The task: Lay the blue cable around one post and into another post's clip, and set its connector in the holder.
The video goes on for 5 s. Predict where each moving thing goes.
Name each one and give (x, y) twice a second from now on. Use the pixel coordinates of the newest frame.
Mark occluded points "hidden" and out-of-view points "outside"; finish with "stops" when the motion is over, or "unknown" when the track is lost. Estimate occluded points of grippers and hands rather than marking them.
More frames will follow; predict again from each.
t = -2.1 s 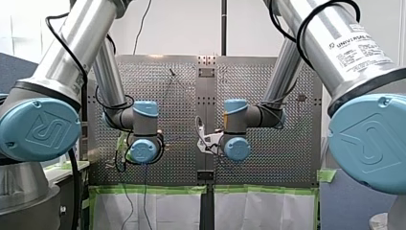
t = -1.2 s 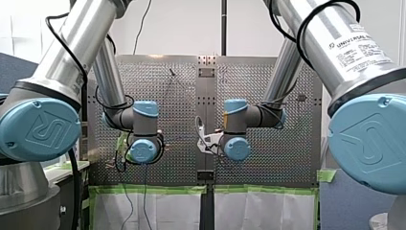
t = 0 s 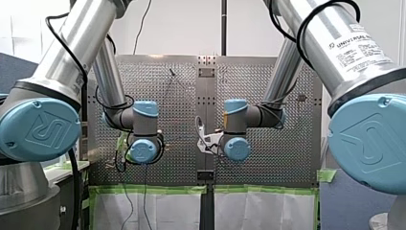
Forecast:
blue cable: (146, 180) (146, 180) (146, 180) (146, 180) (146, 180) (145, 181) (142, 181) (140, 182) (146, 176) (153, 170) (158, 160)
robot's left gripper: (159, 140) (159, 140) (159, 140) (159, 140) (159, 140) (159, 140) (159, 140) (155, 156) (156, 155) (162, 136) (166, 118)
robot's right gripper: (220, 136) (220, 136) (220, 136) (220, 136) (220, 136) (222, 144) (222, 148) (222, 148) (222, 148) (209, 134) (213, 101)

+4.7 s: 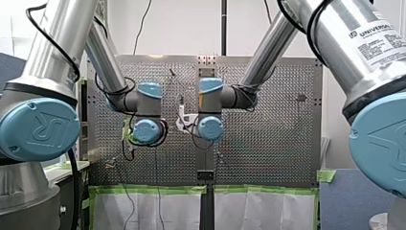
blue cable: (156, 167) (160, 155) (159, 146) (155, 140) (151, 133) (152, 131) (155, 132) (158, 135) (162, 140) (168, 142) (168, 140)
robot's left gripper: (164, 128) (167, 110) (169, 82) (159, 59) (152, 56) (148, 63) (145, 64) (150, 69) (154, 78) (157, 83) (156, 83)
robot's right gripper: (203, 121) (219, 89) (230, 67) (221, 38) (215, 37) (213, 46) (215, 52) (221, 56) (234, 66) (245, 78) (250, 92)

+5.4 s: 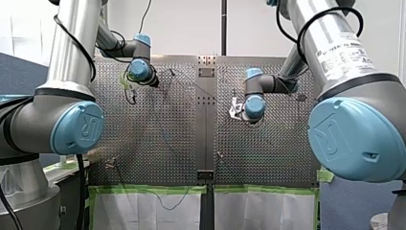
blue cable: (171, 139) (175, 139) (177, 139) (180, 140) (182, 139) (183, 138) (184, 137) (185, 137) (184, 138) (184, 140) (181, 140)
robot's right gripper: (253, 117) (263, 140) (276, 161) (279, 173) (276, 174) (274, 175) (276, 194) (282, 220) outside outside outside

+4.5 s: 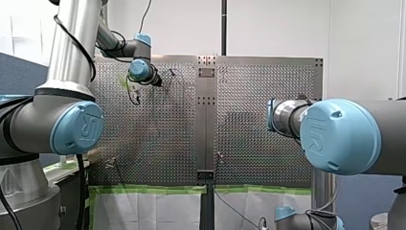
blue cable: (184, 140) (181, 140) (178, 140) (176, 139) (173, 137) (172, 136) stops
robot's left gripper: (159, 81) (159, 81) (159, 81) (160, 81) (160, 81) (160, 81) (160, 81) (160, 81) (161, 84) (157, 85) (151, 86)
robot's right gripper: outside outside (286, 220) (286, 195) (280, 172) (280, 150) (277, 157) (274, 157) stops

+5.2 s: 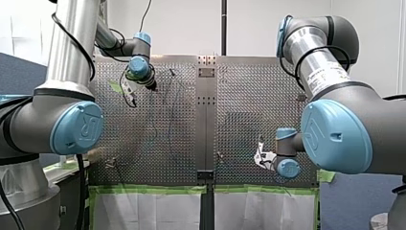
robot's left gripper: (153, 86) (156, 83) (158, 82) (157, 80) (158, 76) (150, 73) (149, 46) (155, 40) (158, 52) stops

